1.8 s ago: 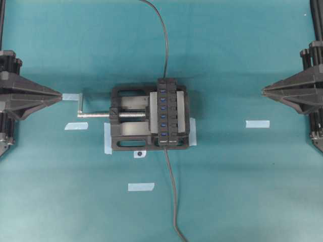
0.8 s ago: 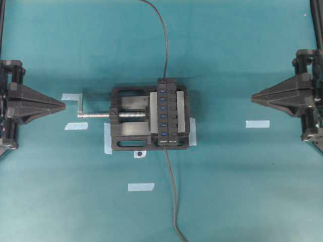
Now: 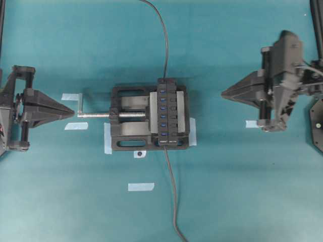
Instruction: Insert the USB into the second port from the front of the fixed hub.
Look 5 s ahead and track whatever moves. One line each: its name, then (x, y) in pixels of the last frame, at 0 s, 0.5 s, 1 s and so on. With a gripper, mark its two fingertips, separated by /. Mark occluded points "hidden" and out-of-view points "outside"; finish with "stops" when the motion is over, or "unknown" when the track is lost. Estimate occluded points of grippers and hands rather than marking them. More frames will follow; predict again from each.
right gripper: (222, 93)/(222, 96) (212, 87)/(212, 90) (197, 79)/(197, 82) (184, 79)/(184, 82) (174, 78)/(174, 81) (170, 77)/(170, 80) (170, 76)/(170, 80) (168, 72)/(168, 84) (166, 66)/(165, 91) (165, 65)/(164, 92) (163, 65)/(162, 93)

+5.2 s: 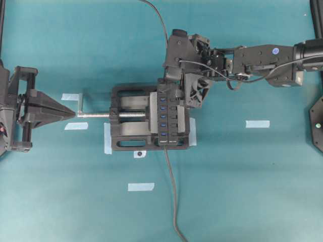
black USB plug with cable: (164, 81) (164, 81) (163, 81) (163, 81) (163, 81) (163, 78) (161, 80) (159, 88) (161, 100) (161, 109) (161, 118)
right gripper: (163, 65)/(162, 93) (162, 69)/(162, 94) (162, 78)/(161, 85) (161, 79)/(161, 84) (161, 79)/(161, 84) (161, 76)/(161, 80) (159, 78)/(159, 82) (157, 86)/(157, 91) (159, 98)/(159, 102) (160, 107)/(160, 112) (160, 116)/(160, 121)

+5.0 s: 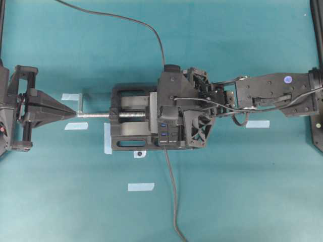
right gripper: (160, 117)/(160, 122) (161, 119)/(161, 124) (162, 121)/(162, 126) stops

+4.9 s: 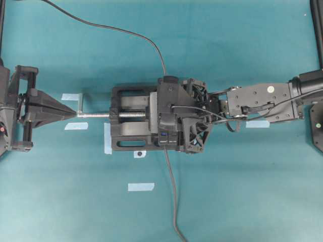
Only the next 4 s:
right gripper: (163, 123)/(163, 127) (163, 118)/(162, 130) (163, 114)/(162, 134) (163, 112)/(162, 134) (167, 109)/(165, 134) (173, 108)/(171, 133) (176, 106)/(175, 132) stops

